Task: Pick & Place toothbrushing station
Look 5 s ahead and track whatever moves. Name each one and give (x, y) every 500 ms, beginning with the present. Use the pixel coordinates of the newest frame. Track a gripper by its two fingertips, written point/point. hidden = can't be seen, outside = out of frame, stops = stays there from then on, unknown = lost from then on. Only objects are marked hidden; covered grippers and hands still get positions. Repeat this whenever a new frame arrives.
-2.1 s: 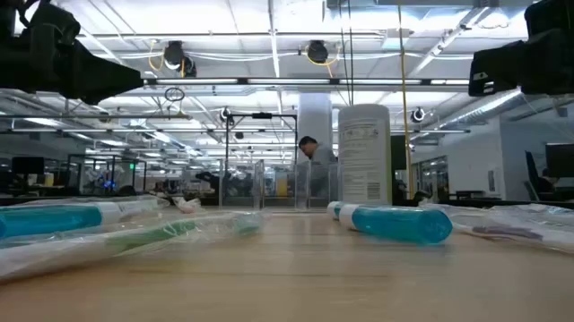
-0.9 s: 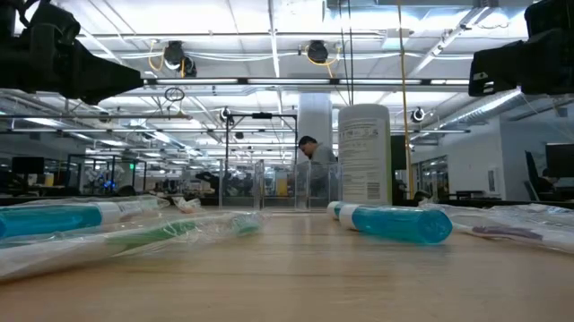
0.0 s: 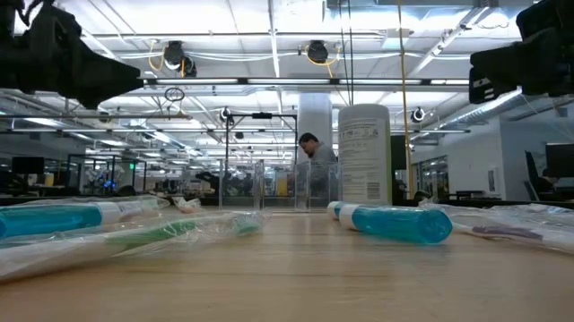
robot's left gripper: (144, 81)/(139, 70) (144, 86)/(141, 67) (143, 83)/(138, 66) (156, 94)/(154, 79) (158, 124)/(162, 118) (136, 154)/(142, 152) (119, 179)/(123, 177) (121, 193)/(124, 190) (116, 204)/(120, 202) (114, 216)/(117, 217) (114, 218)/(115, 218)
robot's right gripper: (477, 67)/(476, 68) (476, 43)/(475, 43) (444, 64)/(444, 65) (417, 72)/(417, 72) (413, 79)/(413, 79) stops

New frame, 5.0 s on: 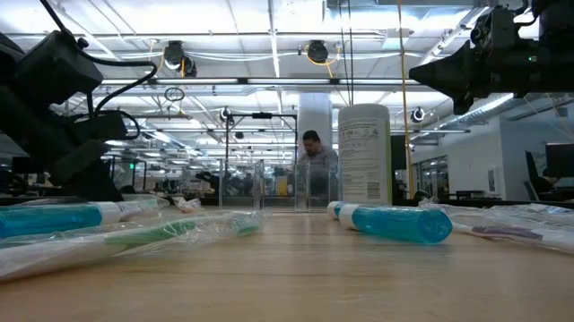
plastic-wrapped green toothbrush: (97, 204) (97, 202) (132, 168) (161, 126) (175, 87) (203, 66) (241, 78) (255, 102) (255, 129) (251, 146) (248, 162)
robot's left gripper: (114, 218)/(115, 218) (135, 205)/(135, 205) (174, 164)/(174, 164) (204, 93)/(204, 93) (206, 55)/(206, 55) (230, 47)/(230, 46) (268, 50)/(269, 50) (277, 80)/(277, 80) (275, 98)/(275, 97) (267, 126)/(268, 126) (257, 137)/(263, 137)

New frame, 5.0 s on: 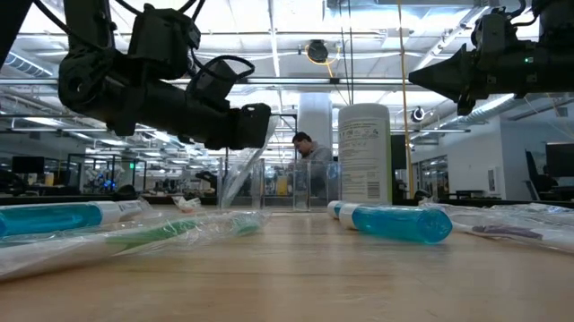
robot's left gripper: (257, 137)/(263, 137) (248, 132)/(264, 131) (253, 94)/(270, 84) (243, 79)/(257, 68) (262, 68)/(272, 51) (260, 61)/(271, 49) (222, 63)/(230, 52) (175, 97)/(184, 89) (177, 109)/(187, 99) (168, 107)/(175, 88) (147, 108)/(149, 76)
robot's right gripper: (412, 83)/(412, 83) (412, 85)/(412, 86) (413, 107)/(414, 112) (413, 108)/(414, 116) (414, 110)/(415, 118) (412, 98)/(413, 107) (411, 94)/(412, 103) (412, 80)/(410, 91) (390, 72)/(388, 85) (369, 94)/(370, 104) (368, 91)/(369, 102)

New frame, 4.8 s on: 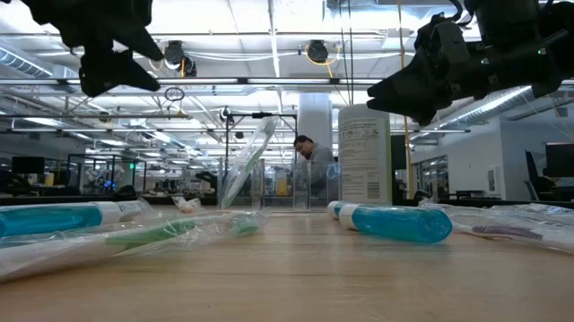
small blue mouthwash bottle: (63, 218) (63, 218) (63, 218) (63, 218) (63, 218) (61, 218) (55, 218) (51, 218) (107, 200) (139, 190) (149, 188)
robot's left gripper: (160, 86)/(161, 56) (111, 162)/(116, 133) (103, 172)/(118, 147) (90, 210)/(112, 192) (89, 234)/(113, 221) (84, 236)/(107, 223) (82, 237)/(101, 227) (86, 235)/(99, 227) (149, 188)/(158, 175) (177, 172)/(186, 160) (181, 168)/(190, 157)

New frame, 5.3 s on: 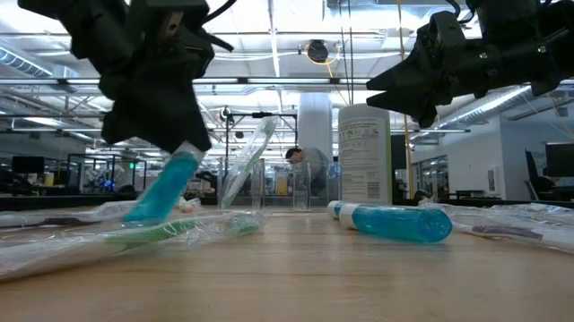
small blue mouthwash bottle: (167, 184) (197, 181) (208, 179) (219, 178) (259, 156) (300, 111) (287, 97) (280, 104) (290, 131) (290, 121) (285, 139)
robot's left gripper: (200, 160)/(209, 147) (215, 156)/(224, 144) (215, 156)/(223, 144) (230, 150)/(238, 139) (264, 131)/(271, 120) (297, 81)/(304, 74) (281, 72)/(290, 70) (276, 77)/(285, 75) (287, 111)/(296, 111) (287, 92)/(297, 91) (282, 111)/(292, 111)

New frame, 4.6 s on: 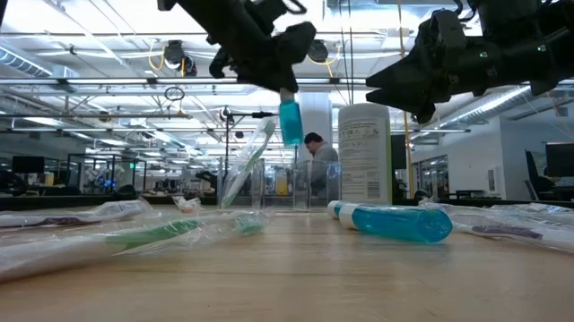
small blue mouthwash bottle: (290, 117) (284, 144) (285, 173) (290, 179) stops
robot's left gripper: (285, 90)/(295, 89) (282, 118)/(292, 118) (284, 143)/(293, 144) (288, 152)/(297, 152) (289, 155)/(299, 155) (286, 155)/(305, 154) (287, 127)/(305, 123) (270, 72)/(285, 63) (249, 52)/(261, 41) (229, 48)/(240, 38) (201, 44)/(211, 36)
robot's right gripper: (367, 82)/(367, 95) (366, 79)/(366, 92) (366, 79)/(367, 92) (366, 79)/(367, 92) (366, 81)/(367, 93) (366, 81)/(367, 93) (369, 97)/(370, 105) (381, 131)/(394, 137) (403, 162)/(420, 166) (425, 181)/(446, 186) (421, 179)/(441, 186)

